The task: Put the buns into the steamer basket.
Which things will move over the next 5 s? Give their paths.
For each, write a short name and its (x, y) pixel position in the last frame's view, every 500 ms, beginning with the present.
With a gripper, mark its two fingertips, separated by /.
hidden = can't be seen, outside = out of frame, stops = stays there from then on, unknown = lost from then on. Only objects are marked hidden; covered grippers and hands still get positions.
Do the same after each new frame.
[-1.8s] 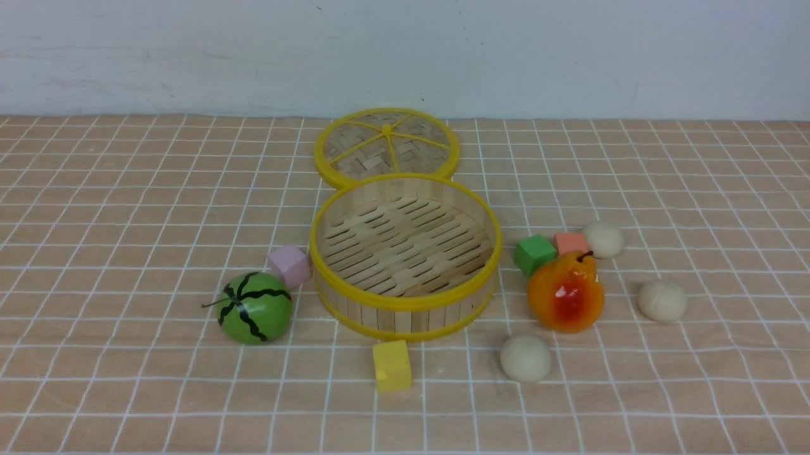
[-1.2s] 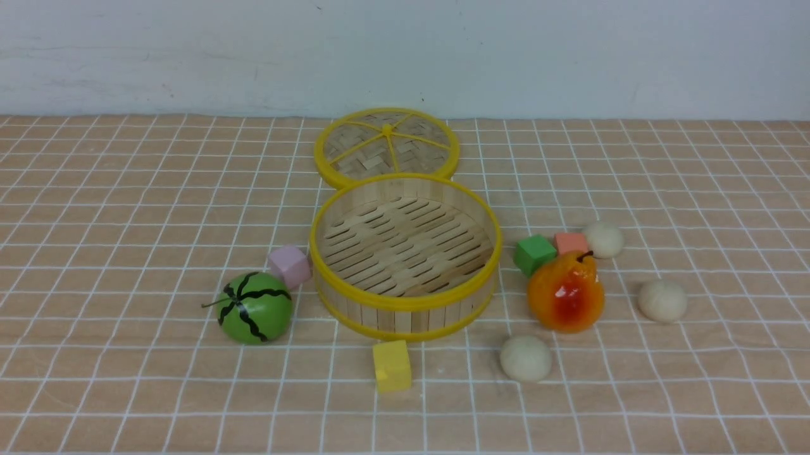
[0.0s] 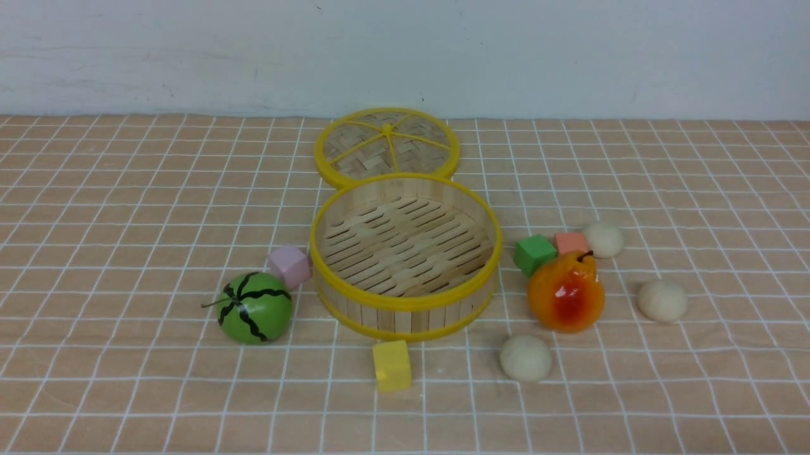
white bun: (662, 301) (662, 301) (662, 301) (662, 301) (662, 301) (590, 274) (500, 241) (410, 209) (400, 242) stops
robot's right gripper: outside outside outside (710, 284)/(737, 286) (648, 278)/(679, 277) (666, 290)/(668, 290) (610, 178)/(612, 178) (414, 191)/(416, 190) (394, 235)/(406, 232) (403, 202)/(436, 190) (545, 201)/(582, 186)

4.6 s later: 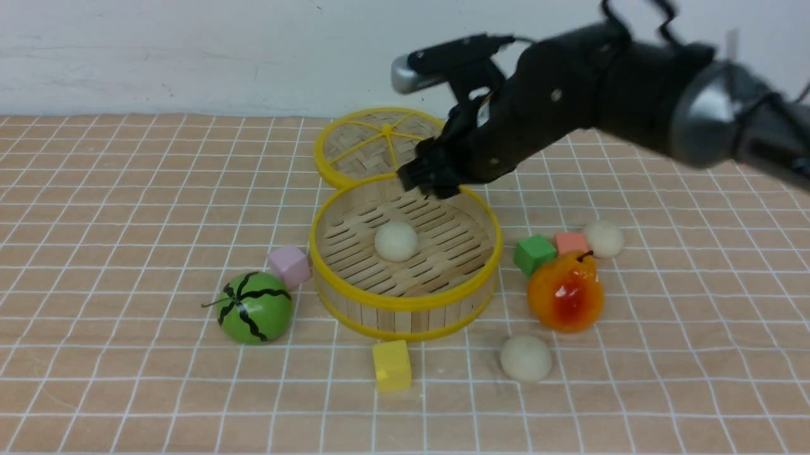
white bun: (525, 358) (525, 358) (525, 358) (525, 358) (525, 361) (505, 324) (473, 259) (456, 240) (451, 252) (448, 259) (448, 259)
robot's right gripper: (423, 183)/(457, 169) (555, 245)/(592, 230) (546, 302)/(577, 297) (528, 324)/(551, 322) (516, 349)/(539, 347) (519, 349)/(521, 349) (486, 227)/(488, 227) (448, 251)/(455, 251) (446, 227)/(472, 223) (535, 202)/(558, 200) (604, 224)/(627, 224)

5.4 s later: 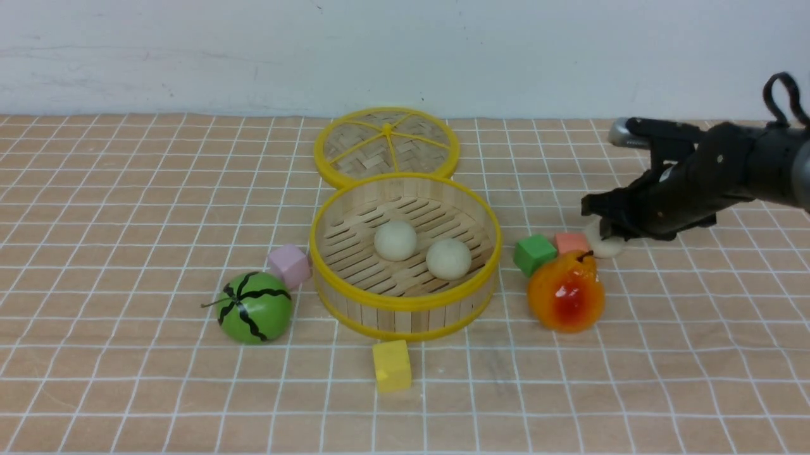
white bun: (604, 239) (602, 236) (487, 191) (445, 212) stops
robot's right gripper: (601, 229)/(622, 231) (608, 229)/(609, 229) (496, 168)/(498, 168) (442, 212)/(448, 211) (479, 159)/(513, 153) outside outside outside outside outside outside

